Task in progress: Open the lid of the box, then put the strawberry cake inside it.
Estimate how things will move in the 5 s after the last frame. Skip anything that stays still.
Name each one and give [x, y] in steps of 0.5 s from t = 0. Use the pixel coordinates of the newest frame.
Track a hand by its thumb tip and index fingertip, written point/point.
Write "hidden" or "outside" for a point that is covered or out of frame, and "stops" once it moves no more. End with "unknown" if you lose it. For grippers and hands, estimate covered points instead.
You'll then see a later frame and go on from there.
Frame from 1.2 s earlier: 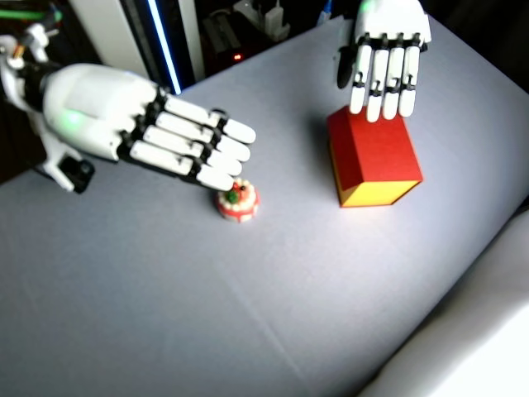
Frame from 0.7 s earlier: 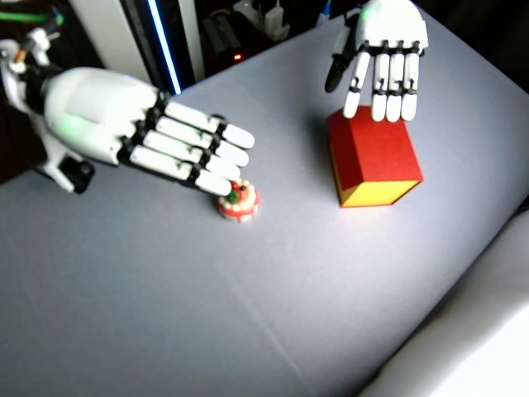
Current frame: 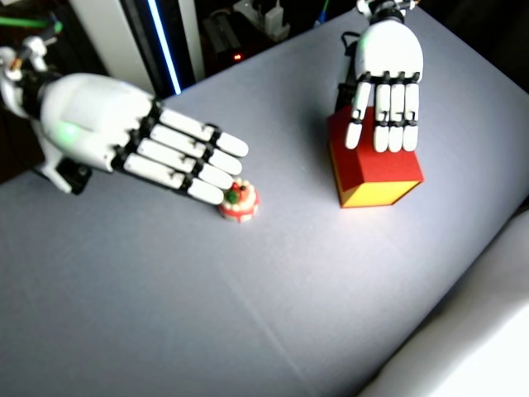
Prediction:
red and yellow lidded box: [373, 158] [374, 160] [384, 165] [403, 163] [417, 163] [392, 175] stops
small strawberry cake: [238, 200] [238, 200] [238, 200] [238, 200] [238, 200] [238, 200] [238, 200] hidden hidden [317, 171] [360, 156]
left robot hand: [165, 142]/[246, 151] [165, 143]/[246, 151] [164, 145]/[244, 154] [163, 146]/[242, 156] [164, 148]/[243, 157] [177, 154]/[250, 159] [217, 178]/[272, 178] [228, 185]/[259, 189] [258, 166]/[291, 168] [312, 151]/[354, 149] [354, 136]/[402, 130]
right robot hand: [338, 114]/[350, 147] [344, 108]/[382, 129] [375, 98]/[438, 117] [427, 92]/[512, 98] [445, 91]/[514, 95] [391, 82]/[441, 95] [365, 68]/[382, 96] [355, 63]/[373, 93] [353, 63]/[372, 89] [353, 66]/[369, 94] [348, 72]/[366, 101]

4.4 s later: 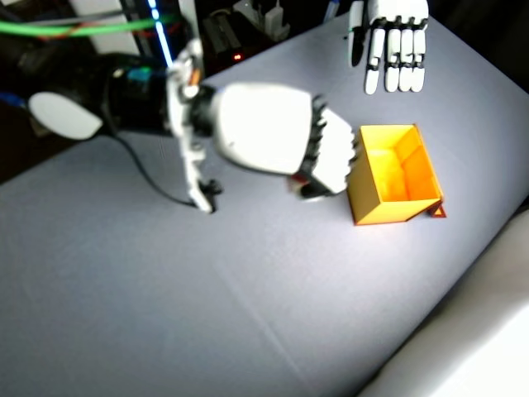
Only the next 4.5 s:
small strawberry cake: [308, 174] [351, 159] [394, 145] [414, 146] [407, 157] [405, 159] [387, 175] [380, 182] stops
left robot hand: [304, 154]/[345, 152] [345, 139]/[392, 134] [387, 124]/[440, 116] [403, 127]/[456, 128] [388, 144]/[438, 142] [384, 144]/[445, 144] [378, 136]/[466, 136] [370, 118]/[460, 104] [313, 103]/[400, 81] [186, 103]/[288, 96]
right robot hand: [354, 65]/[369, 93] [349, 71]/[367, 99] [345, 76]/[364, 106] [344, 83]/[360, 114] [343, 84]/[360, 116] [342, 84]/[360, 116] [342, 84]/[360, 116] [343, 79]/[363, 108] [348, 65]/[377, 90] [356, 44]/[403, 61]

